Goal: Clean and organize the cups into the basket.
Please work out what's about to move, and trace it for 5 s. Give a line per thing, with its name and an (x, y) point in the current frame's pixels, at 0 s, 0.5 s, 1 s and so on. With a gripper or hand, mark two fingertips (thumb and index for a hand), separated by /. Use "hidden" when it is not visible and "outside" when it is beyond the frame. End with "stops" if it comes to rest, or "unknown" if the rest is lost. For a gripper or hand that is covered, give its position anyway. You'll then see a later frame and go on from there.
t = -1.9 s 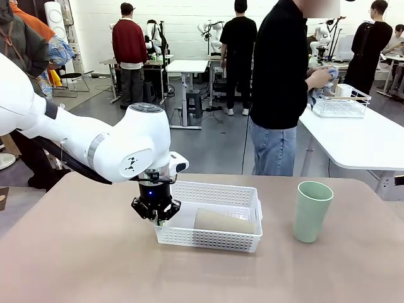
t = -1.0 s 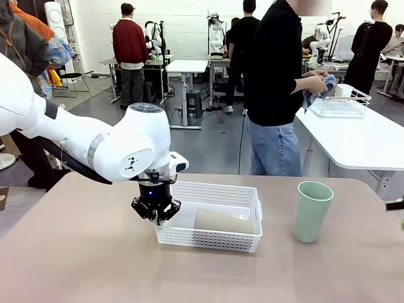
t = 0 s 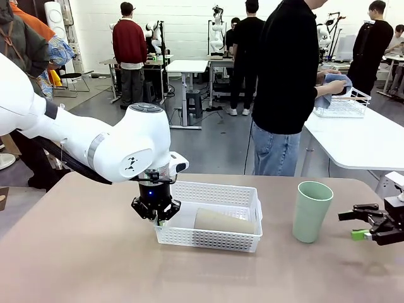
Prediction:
green cup: (312, 211) (312, 211) (312, 211) (312, 211) (312, 211) (311, 211) (309, 210) (309, 206) (310, 201) (314, 189) (320, 171)
blue towel: (332, 89) (331, 91) (329, 93) (328, 95) (333, 87) (339, 80) (340, 80) stops
hand on the right: (344, 81)/(346, 86) (341, 77)/(343, 82) (337, 72)/(340, 78) (334, 67)/(338, 74) (339, 65)/(346, 76) (344, 62)/(353, 77) (343, 63)/(353, 78) (344, 63)/(354, 78) (345, 63)/(355, 77) (347, 64)/(354, 78) (349, 65)/(353, 80)
hand on the left: (330, 72)/(340, 73) (328, 71)/(337, 71) (326, 71)/(334, 69) (324, 70)/(331, 68) outside outside outside outside outside outside outside
robot's right gripper: (340, 220)/(352, 237) (335, 208)/(344, 226) (335, 209)/(344, 226) (330, 211)/(337, 227) (314, 212)/(320, 228) (308, 213)/(314, 229) (300, 213)/(306, 230) (295, 221)/(296, 225) (295, 215)/(301, 228) (306, 182)/(313, 195) (312, 168)/(318, 179)

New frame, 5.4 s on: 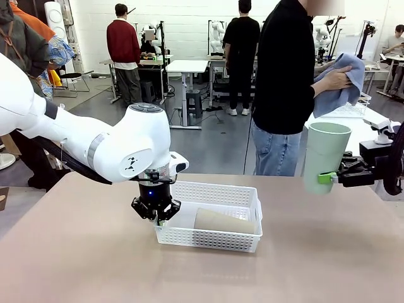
green cup: (324, 157) (292, 160) (259, 163) (242, 168) (227, 175) (225, 183) (225, 190) (226, 199) (222, 204) stops
blue towel: (339, 83) (337, 90) (335, 97) (330, 101) (328, 108) (327, 109) (326, 108) (327, 110) (328, 111) (329, 105) (329, 103)
robot's right gripper: (311, 167)/(318, 178) (297, 163)/(304, 176) (268, 172)/(274, 183) (246, 176)/(252, 185) (235, 183)/(240, 192) (231, 187)/(235, 197) (231, 198)/(235, 210) (233, 200)/(238, 214) (231, 199)/(236, 213) (234, 185)/(239, 200) (292, 157)/(295, 177)

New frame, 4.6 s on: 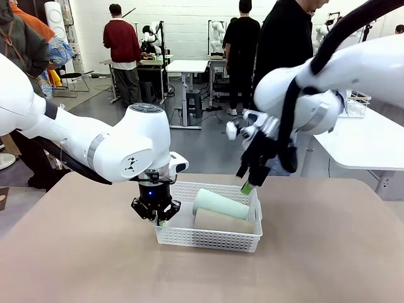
brown cup: hidden hidden (329, 96) (330, 122) (332, 148) (322, 194) (317, 215) stops
blue towel: (330, 103) (328, 103) (328, 103) (328, 105) (328, 106) (331, 107) (331, 106) (324, 101) (309, 92) (313, 94) (321, 94)
hand on the right: outside outside (338, 75)/(349, 88) (329, 108)/(346, 116) (321, 141)/(342, 144) (300, 186)/(313, 190) (318, 165)/(325, 164) (337, 110)/(344, 107) (321, 72)/(324, 78) (326, 72)/(330, 79) (335, 78)/(339, 85)
hand on the left: outside outside (322, 77)/(329, 79) (326, 81)/(333, 84) (330, 84)/(338, 89) (333, 85)/(341, 91) (333, 83)/(341, 89) (326, 79)/(332, 83) (309, 73)/(316, 72) (315, 73)/(322, 72) (324, 70)/(331, 68)
robot's right gripper: (239, 177)/(244, 193) (307, 157)/(311, 179) (363, 164)/(374, 190) (375, 185)/(389, 211) (374, 192)/(389, 219) (375, 190)/(390, 216) (375, 190)/(390, 216) (375, 190)/(390, 216) (372, 203)/(385, 229) (351, 218)/(362, 243) (338, 218)/(348, 241)

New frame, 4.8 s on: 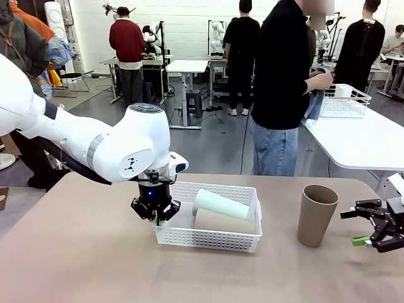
brown cup: (317, 215) (317, 215) (317, 215) (317, 215) (317, 215) (316, 215) (319, 205) (325, 183) (329, 164) (328, 164) (286, 152)
blue towel: (316, 95) (329, 92) (341, 90) (352, 90) (365, 100) (357, 121) (350, 133) (352, 134) (353, 134) (355, 135) (356, 137)
hand on the right: (330, 73)/(333, 80) (344, 86)/(348, 93) (359, 100)/(362, 107) (386, 75)/(389, 83) (398, 78)/(400, 85) (368, 113)/(369, 119) (376, 128)/(375, 136) (379, 134)/(383, 139) (372, 138)/(379, 140) (346, 133)/(352, 134) outside
hand on the left: (318, 73)/(325, 72) (334, 65)/(340, 63) (349, 57)/(354, 54) (350, 57)/(356, 54) (358, 71)/(364, 70) (333, 95)/(337, 97) outside outside outside (334, 114)/(338, 119) outside
robot's right gripper: (341, 217)/(352, 242) (331, 218)/(343, 239) (321, 216)/(332, 234) (314, 214)/(324, 233) (306, 216)/(316, 234) (303, 222)/(307, 228) (305, 211)/(313, 225) (316, 168)/(322, 180) (315, 170)/(322, 182) (314, 170)/(321, 182) (276, 157)/(287, 169)

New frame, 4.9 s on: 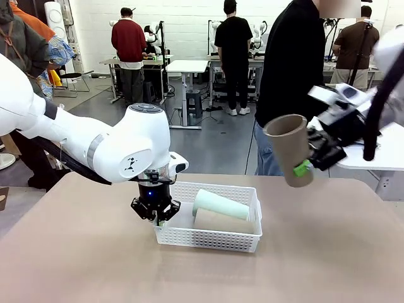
brown cup: (290, 150) (267, 159) (246, 169) (235, 186) (229, 194) (229, 194) (229, 199) stops
blue towel: (356, 136) (358, 138) (362, 139) (372, 138) stops
hand on the right: outside outside (358, 134)/(368, 138) (353, 137)/(363, 142) (296, 159)/(304, 162) (298, 157)/(306, 159) (292, 159)/(300, 161) (295, 162)/(304, 165) (303, 168)/(312, 170) (304, 174)/(312, 176) (300, 172)/(307, 175)
robot's right gripper: (286, 159)/(296, 173) (259, 163)/(269, 169) (251, 178)/(259, 183) (239, 192)/(245, 203) (233, 195)/(238, 209) (233, 196)/(238, 210) (233, 200)/(238, 213) (232, 203)/(237, 217) (230, 201)/(236, 216) (234, 187)/(240, 203) (273, 163)/(282, 182)

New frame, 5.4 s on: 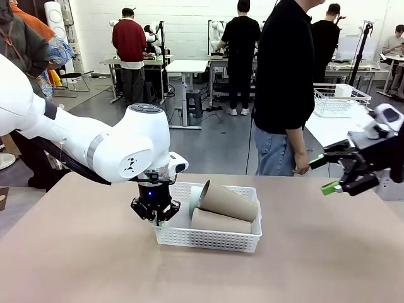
robot's right gripper: (310, 168)/(321, 191) (329, 167)/(338, 190) (325, 167)/(334, 191) (326, 167)/(334, 191) (326, 167)/(334, 191) (326, 167)/(334, 191) (354, 179)/(364, 189) outside outside outside outside

